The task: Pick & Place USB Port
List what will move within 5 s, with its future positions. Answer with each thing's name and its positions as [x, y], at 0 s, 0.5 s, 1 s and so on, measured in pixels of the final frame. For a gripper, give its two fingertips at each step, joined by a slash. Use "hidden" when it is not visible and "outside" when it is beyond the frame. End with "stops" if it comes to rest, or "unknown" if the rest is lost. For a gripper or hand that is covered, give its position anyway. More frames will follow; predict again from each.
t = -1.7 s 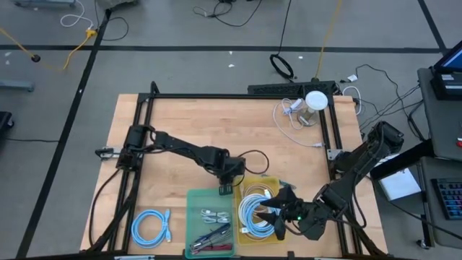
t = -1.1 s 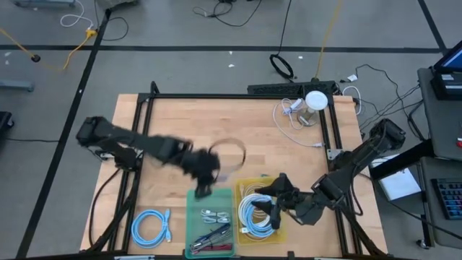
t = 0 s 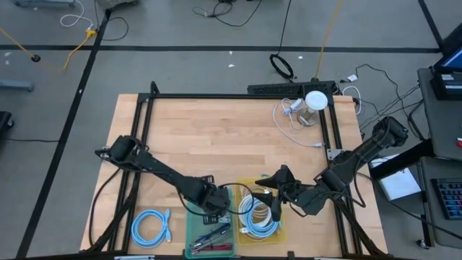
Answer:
coiled light blue cable: [151, 228] [151, 228] [151, 228] [151, 228] [151, 228] [151, 228] [153, 222] [157, 208] [161, 193] [171, 170] [222, 203]
robot's left gripper: [214, 200]/[215, 204] [211, 200]/[212, 205] [213, 196]/[215, 208] [214, 190]/[217, 203] [210, 187]/[214, 200] [190, 186]/[195, 199] [146, 203]/[151, 216] [139, 208]/[146, 217] [156, 208]/[157, 209] [157, 160]/[158, 161] [220, 182]/[221, 183]
robot's right gripper: [252, 194]/[255, 183] [253, 193]/[256, 183] [254, 195]/[257, 185] [292, 191]/[298, 183] [287, 189]/[292, 181] [277, 190]/[282, 183] [268, 184]/[270, 174] [262, 189]/[263, 178] [259, 191]/[261, 180] [260, 191]/[262, 180] [269, 166]/[273, 160]

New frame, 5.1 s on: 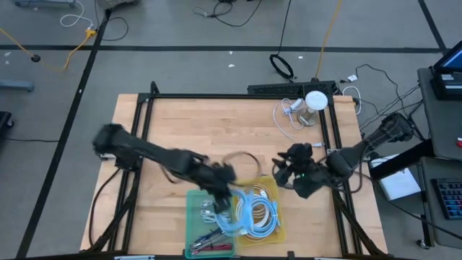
coiled light blue cable: [234, 212] [249, 214] [260, 214] stops
robot's left gripper: [229, 192]/[230, 193] [251, 202]/[252, 203] [256, 193]/[256, 194] [247, 194]/[249, 199] [248, 192]/[251, 198] [245, 182]/[249, 192] [237, 175]/[242, 186] [234, 177]/[239, 188] [229, 176]/[234, 187] [221, 176]/[226, 187] [198, 157]/[205, 168]
robot's right gripper: [272, 160]/[277, 155] [280, 142]/[287, 138] [278, 140]/[286, 136] [278, 141]/[286, 136] [277, 145]/[285, 140] [279, 158]/[286, 152] [284, 189]/[288, 181] [284, 192]/[290, 183] [290, 186]/[292, 183] [280, 171]/[280, 171] [245, 162]/[245, 162]

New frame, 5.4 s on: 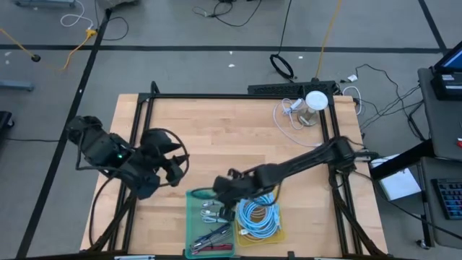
teal pen: hidden hidden [218, 238] [215, 247] stops
robot's left gripper: [182, 146]/[190, 155] [185, 156]/[193, 166] [186, 153]/[194, 163] [186, 158]/[194, 167] [187, 159]/[195, 168] [188, 151]/[197, 159] [194, 153]/[202, 162] stops
robot's right gripper: [218, 199]/[218, 199] [224, 220]/[224, 220] [224, 232]/[224, 232] [226, 250]/[226, 250] [226, 253]/[226, 248] [222, 205]/[224, 199] [263, 158]/[263, 158] [275, 176]/[275, 176] [272, 176]/[272, 176] [263, 170]/[263, 170] [262, 176]/[262, 176]

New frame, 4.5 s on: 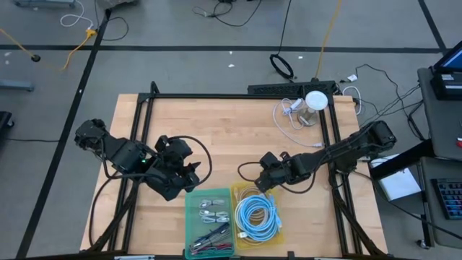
robot's left gripper: [193, 153]/[201, 162] [193, 153]/[201, 162] [193, 153]/[201, 162] [193, 152]/[200, 162] [194, 141]/[203, 150] [163, 115]/[164, 115] [165, 134]/[165, 134] [158, 126]/[158, 126] [156, 123]/[156, 123] [158, 126]/[158, 126] [166, 141]/[166, 141]
robot's right gripper: [263, 170]/[263, 170] [262, 176]/[262, 176] [263, 184]/[263, 184] [264, 186]/[264, 186] [249, 177]/[249, 177] [246, 163]/[246, 163] [286, 163]/[286, 163] [294, 166]/[294, 166] [293, 155]/[293, 155] [293, 151]/[293, 151] [293, 151]/[293, 151]

